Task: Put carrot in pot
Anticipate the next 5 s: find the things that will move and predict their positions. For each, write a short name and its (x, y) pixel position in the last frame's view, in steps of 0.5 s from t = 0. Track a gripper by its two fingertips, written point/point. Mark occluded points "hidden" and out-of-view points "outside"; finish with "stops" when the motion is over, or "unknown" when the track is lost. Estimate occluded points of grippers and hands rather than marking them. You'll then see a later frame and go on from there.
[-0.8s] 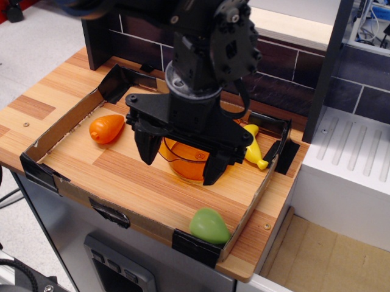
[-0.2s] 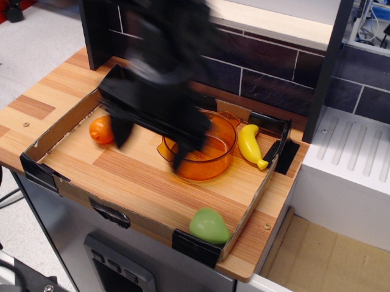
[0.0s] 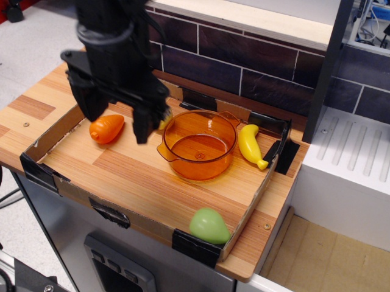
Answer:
orange toy carrot: (107, 128) (107, 128) (107, 128) (107, 128) (108, 128) (107, 116) (126, 102) (180, 117) (185, 136) (182, 143) (182, 143)
black robot gripper: (92, 120)/(142, 143) (85, 111)/(130, 127) (83, 122)/(126, 136) (85, 127)/(123, 140) (88, 131)/(120, 143) (88, 123)/(119, 133) (107, 109)/(141, 120) (160, 124)/(197, 134) (174, 130)/(220, 142) (174, 115)/(226, 127) (172, 99)/(227, 110)

